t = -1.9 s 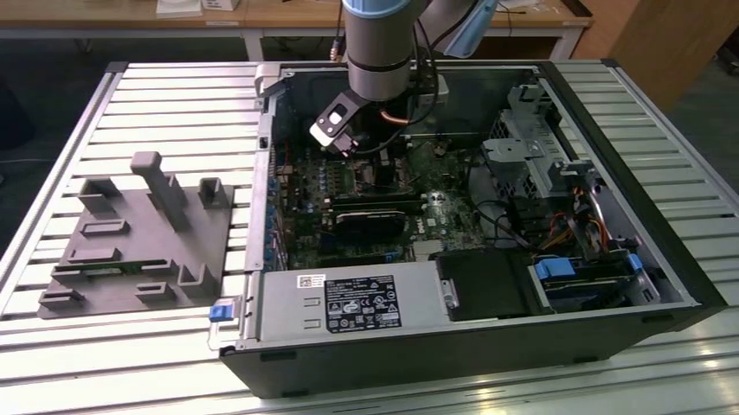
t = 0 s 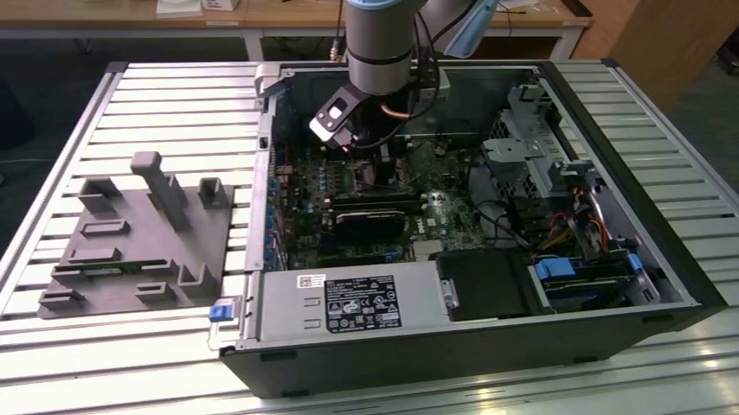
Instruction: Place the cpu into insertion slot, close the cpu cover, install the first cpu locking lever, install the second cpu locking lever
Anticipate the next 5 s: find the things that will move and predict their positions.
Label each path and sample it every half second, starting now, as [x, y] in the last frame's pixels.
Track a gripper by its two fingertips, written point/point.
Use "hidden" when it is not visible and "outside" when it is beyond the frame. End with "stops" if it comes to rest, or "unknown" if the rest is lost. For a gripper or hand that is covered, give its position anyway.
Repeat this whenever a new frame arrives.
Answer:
gripper: [382, 190]/[378, 167] [381, 186]/[379, 173] [380, 181]/[380, 177] [380, 179]/[380, 179] [380, 179]/[380, 179] [380, 180]/[380, 180] [380, 180]/[380, 180] [380, 181]/[380, 180] [380, 181]/[380, 180] [380, 178]/[380, 178] [381, 174]/[381, 173]

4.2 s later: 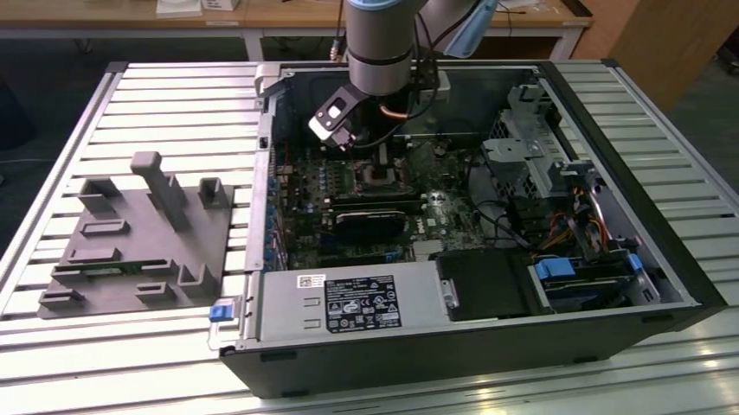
gripper: [380, 180]/[380, 180] [381, 177]/[381, 176] [381, 172]/[381, 171] [382, 166]/[382, 166] [382, 160]/[382, 160] [383, 158]/[383, 158] [383, 158]/[383, 158] [383, 158]/[383, 158] [384, 158]/[384, 158] [389, 158]/[389, 158] [394, 158]/[393, 157]

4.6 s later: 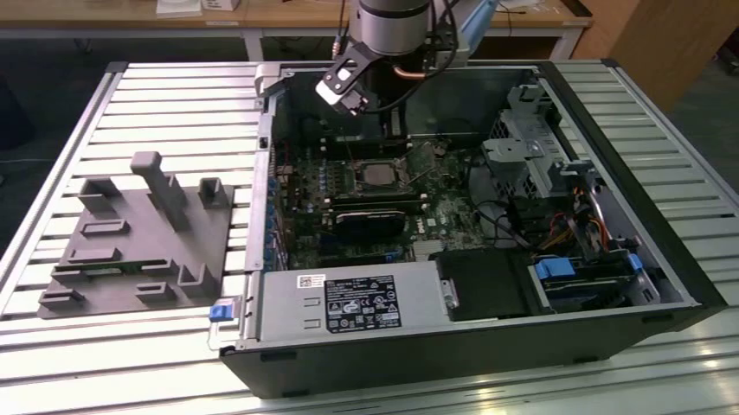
gripper: [390, 158]/[390, 157] [394, 158]/[394, 157] [399, 157]/[399, 157] [405, 157]/[405, 157] [413, 157]/[413, 156] [421, 156]/[421, 156] [428, 156]/[428, 155] [435, 155]/[435, 155] [443, 155]/[443, 154] stops

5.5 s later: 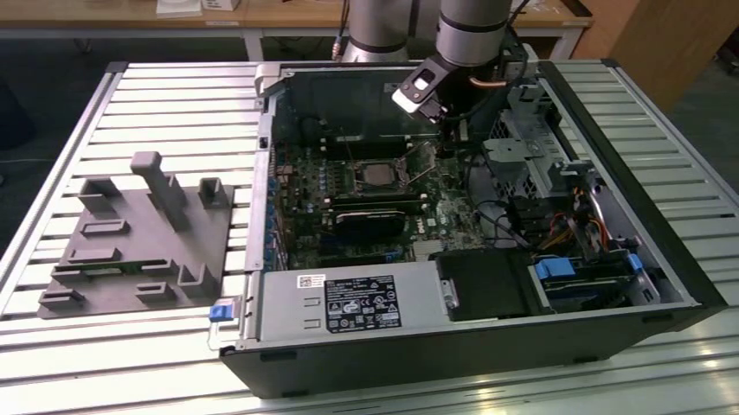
metal cpu cover frame: [418, 161] [418, 161] [418, 161] [418, 161] [417, 161] [416, 160] [414, 159] [411, 159] [407, 159] [403, 158] [396, 162]
gripper: [444, 161]/[444, 161] [444, 162]/[444, 162] [442, 163]/[442, 163] [441, 163]/[441, 163] [440, 163]/[440, 163] [437, 163]/[437, 163] [433, 164]/[433, 163] [428, 164]/[428, 164] [422, 164]/[422, 164] [416, 165]/[416, 165] [410, 166]/[410, 165]

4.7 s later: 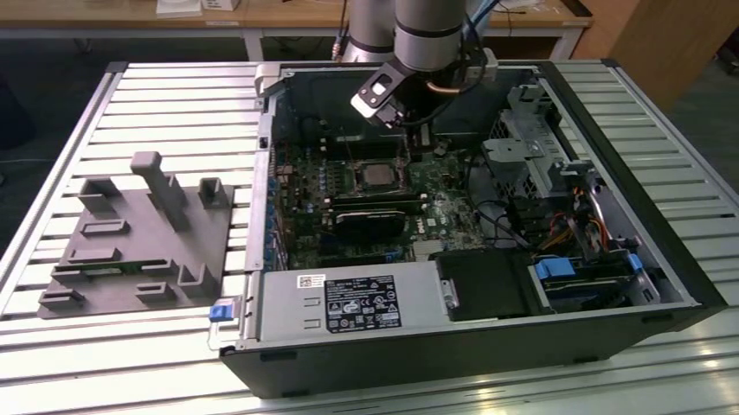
metal cpu cover frame: [402, 158] [392, 165] [383, 171] stops
gripper: [414, 165]/[414, 165] [408, 166]/[408, 166] [403, 166]/[403, 166] [399, 167]/[399, 167] [393, 169]/[393, 168] [387, 171]/[387, 170] stops

